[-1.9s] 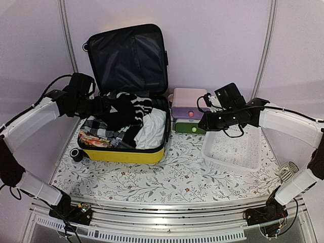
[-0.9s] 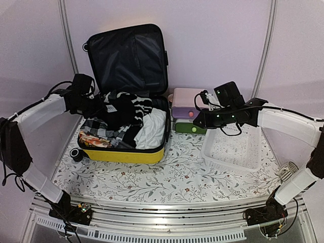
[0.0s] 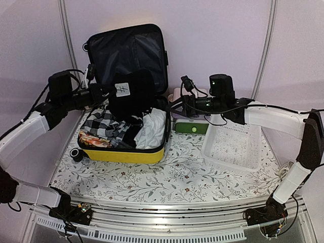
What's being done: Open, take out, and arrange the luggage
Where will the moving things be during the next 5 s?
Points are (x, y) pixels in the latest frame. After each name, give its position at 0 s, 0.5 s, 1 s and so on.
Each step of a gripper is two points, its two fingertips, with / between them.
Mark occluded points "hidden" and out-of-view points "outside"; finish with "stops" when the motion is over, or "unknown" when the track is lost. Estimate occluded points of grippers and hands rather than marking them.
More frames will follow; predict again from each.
black cap with white patch: (132, 95) (146, 101) (168, 103) (224, 106) (233, 125) (232, 131) (230, 134) (230, 138) (231, 141) stops
robot's left gripper: (115, 91)/(116, 90) (129, 96)/(131, 95) (116, 92)/(126, 89) (120, 93)/(129, 89) (124, 97)/(133, 94) (126, 98)/(135, 95) (128, 99)/(137, 96) (130, 101)/(139, 98) (132, 101)/(141, 99) (166, 121)/(179, 121) (192, 152)/(205, 154)
robot's right gripper: (166, 109)/(170, 111) (160, 101)/(161, 102) (182, 100)/(182, 100) (236, 106)/(236, 107) (246, 121)/(247, 122) (246, 124)/(246, 125) (239, 123)/(238, 142) (216, 134)/(219, 153) (217, 121)/(228, 124) (219, 139)/(220, 139) (217, 141)/(217, 141)

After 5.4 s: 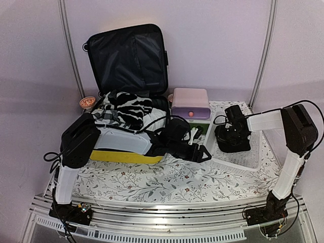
robot's left gripper: (200, 156)/(210, 157) (202, 152)/(211, 153) (199, 140)/(204, 139) (207, 140)/(211, 139) (210, 143)/(213, 143) (190, 121)/(198, 122) (121, 106)/(132, 104) (99, 104)/(112, 100) (92, 102)/(104, 94) (100, 103)/(109, 95) (88, 105)/(98, 97)
robot's right gripper: (220, 139)/(220, 139) (223, 131)/(223, 131) (226, 121)/(226, 121) (227, 133)/(228, 133) (227, 129)/(227, 129) (223, 123)/(224, 123) (207, 158)/(208, 158) (208, 135)/(209, 135) (207, 135)/(208, 135) (205, 130)/(206, 130) (202, 130)/(204, 130)

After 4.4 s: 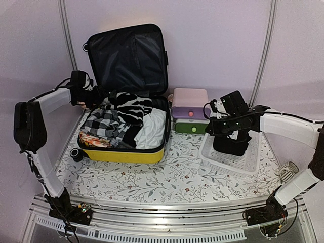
zebra-striped towel: (131, 107) (131, 107) (131, 107) (131, 107) (132, 104) (130, 102) (129, 110) (136, 123) (139, 130) (142, 135) (144, 138)
robot's left gripper: (100, 103)/(109, 95) (88, 106)/(99, 98) (100, 105)/(110, 96) (111, 103)/(116, 96) (117, 90)/(118, 89) (115, 77)/(116, 76) (116, 102)/(116, 101) (129, 141)/(132, 141) (115, 132)/(127, 138) (126, 116)/(145, 122) (112, 109)/(129, 115)
robot's right gripper: (206, 131)/(207, 131) (203, 130)/(204, 130) (201, 125)/(202, 125) (201, 125)/(202, 125) (200, 125)/(201, 125) (163, 110)/(171, 109) (138, 113)/(150, 110) (139, 131)/(149, 127) (154, 115)/(165, 116) (151, 135)/(162, 138) (157, 138)/(170, 141)

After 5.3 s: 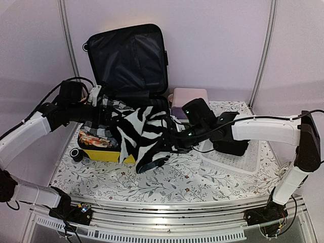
zebra-striped towel: (144, 138) (143, 138) (142, 138) (141, 138) (142, 140) (142, 140) (143, 139) (143, 139) (145, 141) (148, 143) (151, 142)
robot's left gripper: (109, 111)/(122, 115) (117, 116)/(127, 121) (125, 123)/(125, 123) (143, 134)/(143, 134) (141, 135)/(146, 132) (141, 137)/(144, 133) (133, 135)/(136, 133) (144, 147)/(146, 146) (127, 109)/(130, 108) (147, 104)/(156, 104) (167, 93)/(178, 98)
robot's right gripper: (153, 150)/(165, 152) (158, 154)/(159, 155) (156, 152)/(158, 153) (141, 142)/(144, 143) (146, 144)/(153, 147) (138, 139)/(148, 144) (135, 142)/(148, 147) (141, 149)/(152, 153) (147, 148)/(148, 148) (166, 163)/(167, 163) (172, 158)/(173, 157)

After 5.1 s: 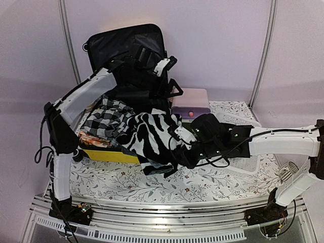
zebra-striped towel: (152, 142) (150, 140) (150, 141) (150, 141) (149, 140) (152, 128) (155, 115) (157, 110) (158, 108) (179, 112) (207, 124)
robot's left gripper: (170, 89)/(182, 94) (167, 110)/(179, 116) (164, 108)/(174, 113) (159, 108)/(171, 114) (171, 110)/(181, 116) (175, 114)/(175, 114) (158, 74)/(158, 74) (157, 52)/(157, 52) (164, 55)/(164, 55) (174, 59)/(174, 59) (213, 85)/(213, 85)
robot's right gripper: (174, 157)/(175, 156) (173, 152)/(174, 151) (172, 156)/(173, 154) (169, 159)/(170, 157) (169, 159)/(170, 158) (168, 160)/(169, 158) (175, 136)/(176, 134) (183, 117)/(184, 116) (179, 127)/(180, 125) (208, 114)/(209, 113) (229, 138)/(231, 138)

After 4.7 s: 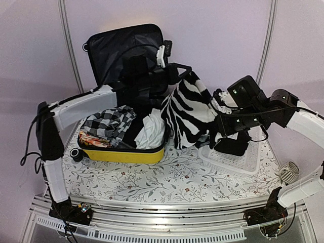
zebra-striped towel: (190, 114) (215, 129) (206, 124) (207, 115) (220, 138) (226, 146) (229, 147) stops
white plastic basket: (231, 145) (231, 145) (231, 145) (231, 145) (231, 148) (233, 151) (234, 153) stops
robot's left gripper: (190, 69)/(190, 69) (221, 88)/(221, 88) (213, 82)/(213, 82) (221, 79)/(221, 79) (231, 106)/(231, 106) (228, 111)/(238, 114) (220, 89)/(233, 92) (198, 119)/(213, 122) (196, 151)/(212, 153) (190, 154)/(207, 156) (184, 133)/(200, 132)
robot's right gripper: (214, 128)/(216, 127) (232, 144)/(233, 144) (207, 137)/(208, 137) (226, 137)/(227, 138) (231, 159)/(232, 160) (238, 165)/(246, 172) (246, 135)/(260, 145) (229, 133)/(229, 133) (251, 151)/(251, 151) (251, 131)/(251, 131) (221, 143)/(221, 143)

